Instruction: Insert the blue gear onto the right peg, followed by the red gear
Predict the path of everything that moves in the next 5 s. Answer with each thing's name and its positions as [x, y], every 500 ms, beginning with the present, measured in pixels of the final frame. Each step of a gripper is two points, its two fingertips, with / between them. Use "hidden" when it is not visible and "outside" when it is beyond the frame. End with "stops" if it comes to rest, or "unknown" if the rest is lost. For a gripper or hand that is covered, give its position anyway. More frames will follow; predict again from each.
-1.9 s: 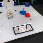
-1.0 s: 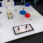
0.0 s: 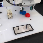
blue gear: [23, 13] [24, 12] [24, 12] [25, 12] [26, 11] [27, 11] [28, 12] [29, 16] [30, 22] [30, 23] [29, 23]
gripper: [20, 12]/[30, 11] [17, 15]/[27, 15] [17, 16]/[27, 15] [19, 15]/[25, 15] [21, 14]/[27, 13] [21, 13]/[29, 12] [22, 13]/[30, 12] [23, 18]/[32, 17] [23, 25]/[32, 24] [22, 29]/[32, 28] [22, 27]/[32, 26]

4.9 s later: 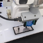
blue gear: [29, 23] [29, 23] [28, 23] [27, 24] [27, 23] [27, 24] [27, 24] [27, 25] [27, 25] [28, 24] [28, 24]
gripper: [22, 28]/[32, 26] [21, 27]/[31, 26] [20, 27]/[30, 26] [19, 27]/[29, 26] [19, 28]/[29, 27] [19, 28]/[29, 27] [19, 29]/[29, 28] [20, 28]/[30, 27] [19, 29]/[29, 28] [20, 29]/[30, 27] [19, 28]/[29, 27]

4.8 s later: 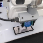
blue gear: [28, 24] [28, 24] [28, 24] [27, 25] [27, 25] [27, 24] [26, 25] [27, 24] [27, 24] [27, 24] [28, 24]
gripper: [20, 28]/[30, 27] [19, 29]/[29, 28] [20, 29]/[29, 28] [19, 29]/[29, 28] [19, 29]/[29, 28] [19, 29]/[29, 28] [17, 29]/[27, 28] [18, 28]/[28, 27] [19, 29]/[29, 27] [19, 30]/[28, 28] [20, 29]/[30, 28]

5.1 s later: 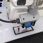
gripper: [20, 29]/[30, 27] [20, 29]/[30, 28] [21, 28]/[30, 27] [20, 29]/[30, 28] [20, 29]/[30, 28] [20, 30]/[29, 28] [21, 29]/[31, 27] [20, 29]/[30, 28] [20, 29]/[30, 28] [21, 29]/[30, 28] [20, 29]/[30, 28]

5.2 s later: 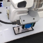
blue gear: [28, 25] [28, 25] [29, 24] [29, 24] [28, 24] [28, 25] [28, 25] [28, 26] [28, 27] [28, 28] [27, 28]
gripper: [20, 30]/[30, 29] [20, 30]/[30, 29] [21, 30]/[31, 28] [21, 28]/[31, 27] [20, 29]/[30, 28] [20, 29]/[30, 28] [20, 30]/[30, 28] [20, 31]/[29, 30] [20, 34]/[29, 33] [21, 32]/[31, 30] [21, 28]/[35, 26]

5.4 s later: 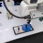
red gear: hidden [28, 15] [28, 15] [28, 15] [28, 15] [28, 15] [29, 15] [31, 13] [32, 12] [31, 14] [29, 16]
gripper: [27, 25]/[40, 23] [26, 21]/[38, 20] [24, 19]/[35, 18] [23, 19]/[33, 18] [22, 19]/[32, 18] [22, 19]/[32, 18] [25, 19]/[30, 18] [28, 16]/[32, 15] [28, 15]/[33, 15] [26, 16]/[32, 15] [24, 19]/[30, 18]

